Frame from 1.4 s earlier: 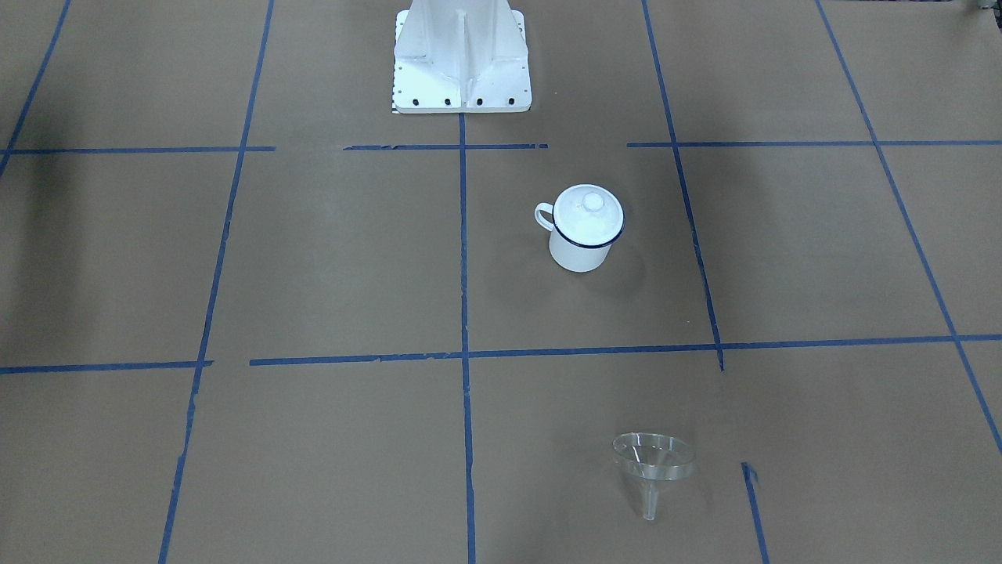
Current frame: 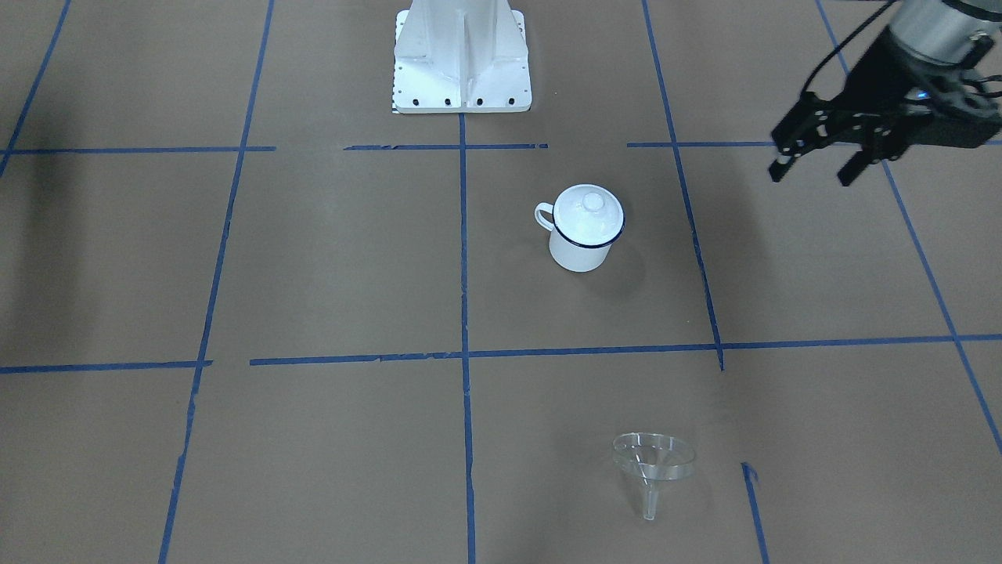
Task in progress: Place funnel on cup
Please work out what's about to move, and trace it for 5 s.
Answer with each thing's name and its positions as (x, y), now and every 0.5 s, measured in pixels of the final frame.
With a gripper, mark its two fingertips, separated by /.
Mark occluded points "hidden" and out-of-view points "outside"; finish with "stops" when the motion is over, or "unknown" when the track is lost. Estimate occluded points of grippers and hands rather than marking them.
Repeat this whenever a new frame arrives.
white round lid with knob: (589, 211) (589, 211) (589, 211) (589, 211) (613, 194) (641, 174) (666, 159) (668, 181) (659, 191) (651, 198) (651, 199)
robot's left gripper: (843, 182)/(779, 178) (680, 185)/(624, 191) (624, 195)/(572, 206) (615, 197)/(569, 208) (598, 202)/(579, 207) (617, 172)/(596, 174) (684, 144)/(664, 144) (681, 170)/(664, 171) (665, 184)/(649, 186) (664, 186)/(645, 188) (679, 181)/(635, 184)

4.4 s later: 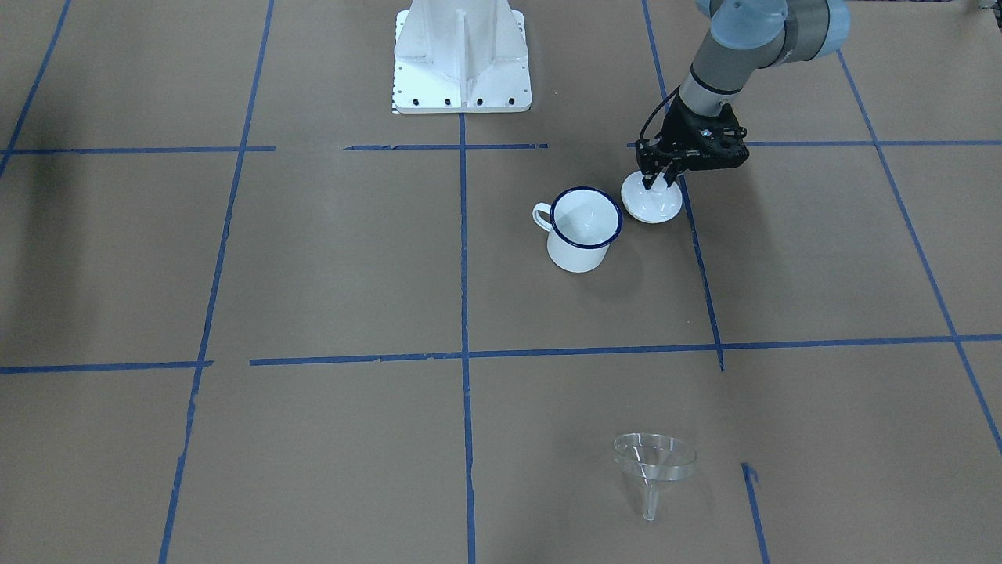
clear funnel: (653, 467) (653, 467) (653, 467) (653, 467) (653, 467) (653, 467) (655, 468) (658, 470) (660, 471) (635, 418) (616, 348)
robot's left gripper: (663, 186)/(646, 188) (674, 183)/(637, 187) (696, 200)/(652, 207) (688, 296)/(669, 321) (659, 403)/(659, 438) (658, 432)/(661, 470) (670, 452)/(674, 482) (674, 468)/(677, 492) (668, 481)/(668, 486) (640, 457)/(640, 458) (603, 332)/(602, 333)

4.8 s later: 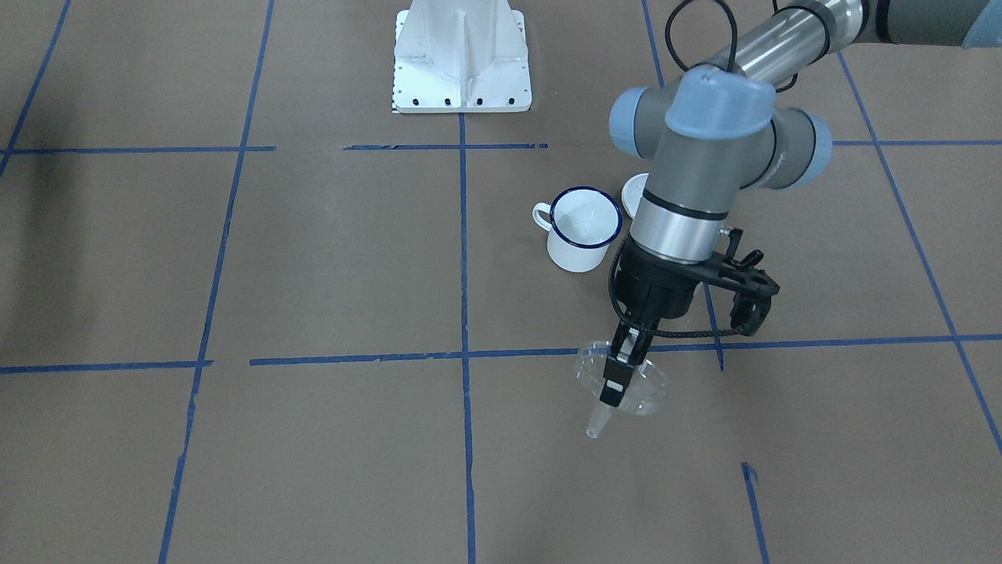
clear funnel: (618, 382) (613, 305) (607, 228) (599, 196) (587, 215) stops
robot's left gripper: (613, 397)/(613, 399) (610, 252)/(609, 253) (581, 191)/(579, 192) (569, 218)/(567, 219) (561, 229)/(559, 230) (561, 227)/(559, 228) (574, 216)/(545, 231) (651, 209)/(594, 222) (832, 238)/(767, 235) outside/(965, 206) outside

